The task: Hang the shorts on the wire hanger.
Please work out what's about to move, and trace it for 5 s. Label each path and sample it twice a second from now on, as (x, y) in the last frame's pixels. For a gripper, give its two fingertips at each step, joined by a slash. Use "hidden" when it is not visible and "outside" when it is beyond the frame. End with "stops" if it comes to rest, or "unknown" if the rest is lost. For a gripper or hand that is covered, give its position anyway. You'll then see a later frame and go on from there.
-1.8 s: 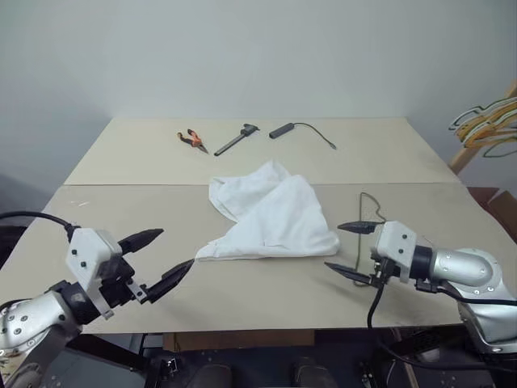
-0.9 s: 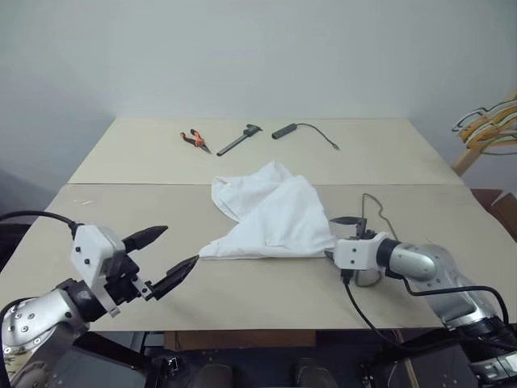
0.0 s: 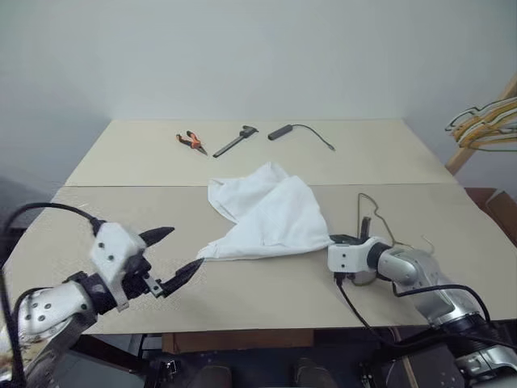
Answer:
white shorts: (269, 217) (264, 216) (257, 155) (249, 93) (250, 131) (236, 207) (226, 243) (227, 202) (228, 138) (235, 170) (226, 222)
green wire hanger: (377, 241) (373, 238) (372, 237) (371, 235) (355, 227) (344, 226) (348, 231) (350, 231) (353, 229) (339, 221) (340, 226)
left gripper: (174, 228)/(204, 258) (208, 253)/(210, 258) outside outside (195, 174)/(195, 177) (164, 252)/(166, 258) (153, 328)/(154, 334) (161, 204)/(162, 209) (159, 71)/(160, 75) (173, 169)/(174, 173) (158, 279)/(159, 285)
right gripper: (328, 236)/(329, 241) (323, 229)/(326, 234) (316, 133)/(318, 138) (308, 38)/(310, 42) (316, 110)/(317, 115) (299, 213)/(301, 219) (296, 260)/(299, 267) (309, 192)/(310, 197) (314, 128)/(313, 133) (314, 182)/(314, 188) (295, 236)/(297, 242)

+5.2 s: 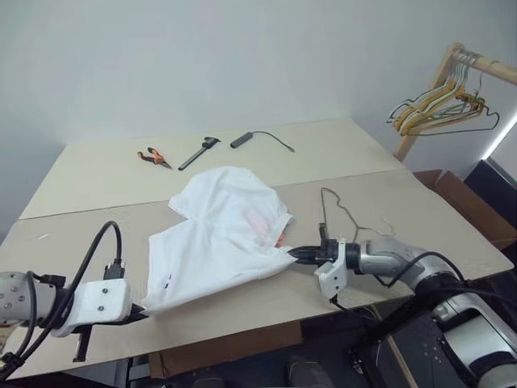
white shorts: (221, 237) (221, 248) (222, 260) (226, 224) (231, 187) (230, 101) (230, 103) (232, 195) (226, 240) (221, 266) (222, 268)
green wire hanger: (343, 229) (346, 230) (351, 232) (351, 231) (350, 231) (348, 227) (352, 224) (334, 220) (342, 226) (341, 226) (346, 227)
left gripper: (148, 309)/(149, 315) (141, 317)/(142, 324) (128, 327)/(129, 334) (144, 242)/(145, 248) (160, 157)/(161, 162) (139, 0)/(141, 4) (138, 29)/(139, 34) (168, 218)/(164, 227) (161, 322)/(165, 331) (162, 353)/(165, 363) (177, 289)/(181, 313)
right gripper: (287, 251)/(290, 258) (291, 262)/(295, 283) (291, 267)/(296, 306) (298, 210)/(301, 237) (306, 154)/(307, 168) (317, 47)/(317, 53) (320, 103)/(319, 108) (302, 205)/(305, 211) (301, 244)/(306, 250) (309, 267)/(312, 273) (328, 260)/(327, 268)

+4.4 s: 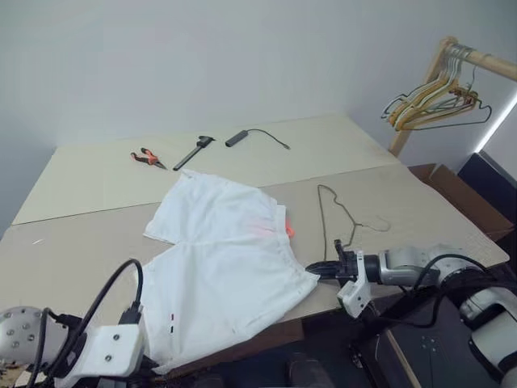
white shorts: (221, 266) (222, 268) (223, 270) (221, 271) (221, 271) (209, 276) (198, 281) (196, 282) (196, 282) (203, 276) (216, 270)
green wire hanger: (340, 226) (345, 227) (350, 228) (353, 212) (362, 173) (321, 172) (276, 179) (273, 179) (267, 184) (271, 201) (271, 204)
left gripper: (159, 365)/(162, 373) (174, 301)/(177, 323) (189, 237)/(193, 272) (208, 200)/(216, 236) (216, 181)/(230, 212) (231, 186)/(241, 213) (246, 200)/(251, 225) (243, 213)/(244, 218) (229, 209)/(229, 213) (228, 215)/(229, 219) (229, 218)/(230, 222)
right gripper: (305, 268)/(309, 274) (324, 262)/(324, 269) (344, 255)/(340, 263) (360, 239)/(350, 248) (379, 211)/(375, 216) (356, 189)/(354, 193) (326, 171)/(326, 176) (325, 172)/(324, 177) (331, 175)/(326, 196) (321, 188)/(318, 223) (310, 208)/(309, 228)

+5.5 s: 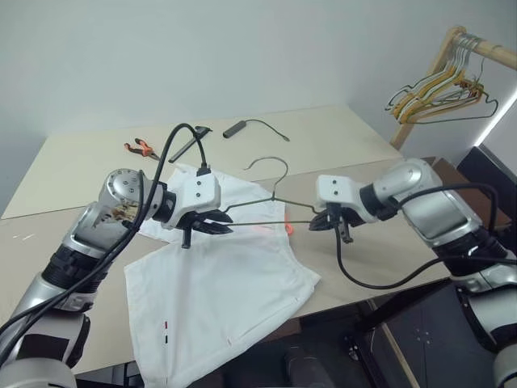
white shorts: (214, 271) (214, 271) (218, 269) (220, 269) (226, 268) (227, 268) (226, 268) (221, 268) (214, 269) (210, 269) (208, 269)
green wire hanger: (271, 206) (326, 217) (342, 234) (344, 238) (325, 230) (309, 221) (301, 215) (281, 205) (257, 192) (243, 184) (245, 181)
left gripper: (233, 221)/(233, 231) (192, 182)/(199, 217) (212, 207)/(218, 248) (217, 215)/(221, 258) (215, 215)/(220, 259) (213, 215)/(218, 259) (212, 214)/(219, 259) (209, 200)/(210, 243) (204, 183)/(199, 223) (203, 175)/(200, 206) (202, 188)/(202, 195)
right gripper: (310, 223)/(309, 229) (359, 264)/(357, 268) (359, 286)/(356, 291) (360, 296)/(359, 300) (342, 282)/(341, 286) (324, 270)/(322, 273) (315, 262)/(314, 266) (306, 241)/(305, 246) (297, 217)/(295, 222) (291, 203)/(290, 209) (306, 202)/(302, 211)

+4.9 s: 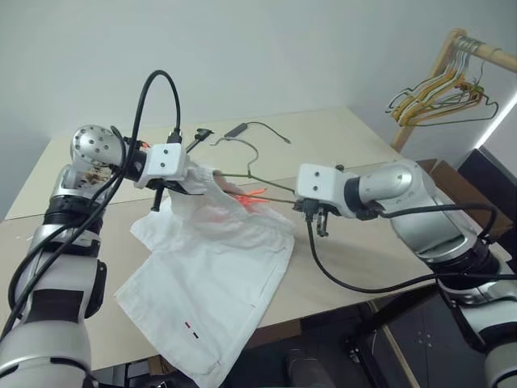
white shorts: (208, 268) (209, 269) (205, 271) (207, 273) (229, 273) (245, 272) (250, 270) stops
green wire hanger: (246, 181) (245, 181) (245, 178) (242, 180) (237, 194) (237, 211) (242, 216) (245, 215) (246, 214) (247, 213) (255, 210)
left gripper: (204, 187)/(204, 194) (197, 194)/(198, 200) (198, 195)/(199, 200) (199, 199)/(201, 205) (195, 209)/(196, 215) (191, 222)/(192, 227) (196, 226)/(196, 231) (201, 225)/(202, 229) (201, 224)/(201, 229) (198, 211)/(198, 228) (189, 203)/(191, 225)
right gripper: (294, 203)/(292, 209) (355, 196)/(339, 221) (288, 226)/(286, 237) (277, 234)/(280, 238) (303, 227)/(305, 231) (312, 220)/(311, 225) (314, 210)/(308, 226) (309, 184)/(298, 209) (265, 192)/(259, 206) (231, 199)/(229, 203) (239, 196)/(236, 200)

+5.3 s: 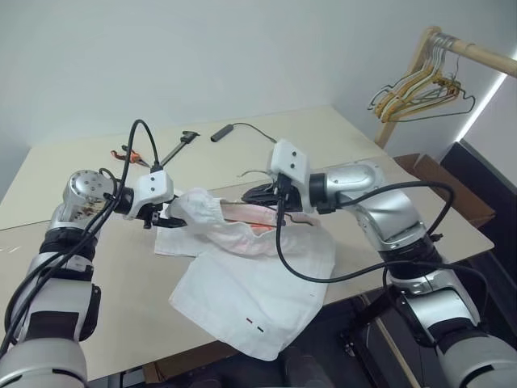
white shorts: (250, 268) (251, 269) (252, 269) (254, 269) (258, 263) (260, 259) (262, 259) (264, 256) stops
green wire hanger: (260, 209) (267, 210) (272, 218) (268, 213) (269, 202) (267, 195) (267, 195) (266, 193) (264, 190) (268, 188) (279, 184)
left gripper: (184, 199)/(187, 224) (175, 213)/(177, 218) (169, 210)/(170, 215) (171, 210)/(172, 221) (177, 194)/(178, 228) (216, 184)/(217, 217) (224, 201)/(226, 206) (223, 202)/(225, 207) (221, 200)/(223, 205) (222, 194)/(226, 206) (218, 178)/(229, 217)
right gripper: (243, 195)/(241, 199) (253, 197)/(249, 201) (265, 206)/(262, 210) (264, 201)/(260, 205) (261, 186)/(258, 191) (259, 178)/(256, 183) (261, 177)/(257, 184) (278, 178)/(272, 198) (323, 197)/(313, 228) (309, 205)/(304, 216) (308, 229)/(305, 234)

